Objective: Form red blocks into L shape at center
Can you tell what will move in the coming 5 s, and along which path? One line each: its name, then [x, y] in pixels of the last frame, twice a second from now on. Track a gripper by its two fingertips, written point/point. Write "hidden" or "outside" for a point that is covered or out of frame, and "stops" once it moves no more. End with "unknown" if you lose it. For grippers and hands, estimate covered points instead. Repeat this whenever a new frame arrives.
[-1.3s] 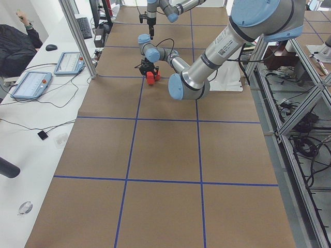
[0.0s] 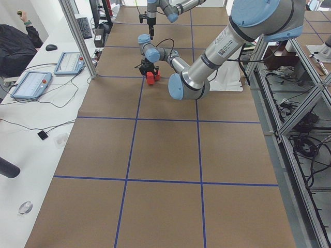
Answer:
robot's left gripper: [154, 79]/[147, 79] [153, 79]/[146, 79] [153, 79]/[145, 79] [153, 77]/[142, 77] [152, 74]/[140, 73] [144, 84]/[135, 78] [134, 111]/[132, 101] [128, 141]/[132, 128] [126, 165]/[134, 149] [131, 178]/[139, 160] [139, 177]/[144, 159]
robot's right gripper: [152, 39]/[151, 34] [152, 40]/[151, 34] [152, 40]/[151, 34] [152, 40]/[151, 34] [150, 39]/[149, 34] [148, 34]/[147, 28] [147, 19]/[147, 14] [150, 7]/[151, 3] [155, 4]/[156, 1] [157, 3]/[158, 1] [159, 1]/outside

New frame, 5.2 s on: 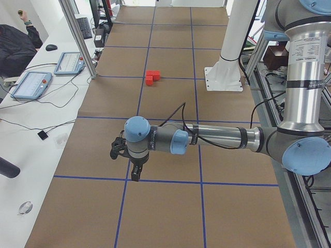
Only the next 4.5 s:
robot's left gripper: [145, 178]/[150, 159] [150, 181]/[154, 163] [150, 182]/[154, 164] [150, 183]/[154, 165] [149, 183]/[153, 164] [148, 181]/[152, 163] [146, 178]/[150, 160] [142, 173]/[145, 155] [139, 170]/[142, 153] [139, 171]/[142, 154]
robot's right gripper: [160, 2]/outside [163, 7]/[164, 3] [167, 8]/[167, 4] [165, 7]/[166, 3] stops

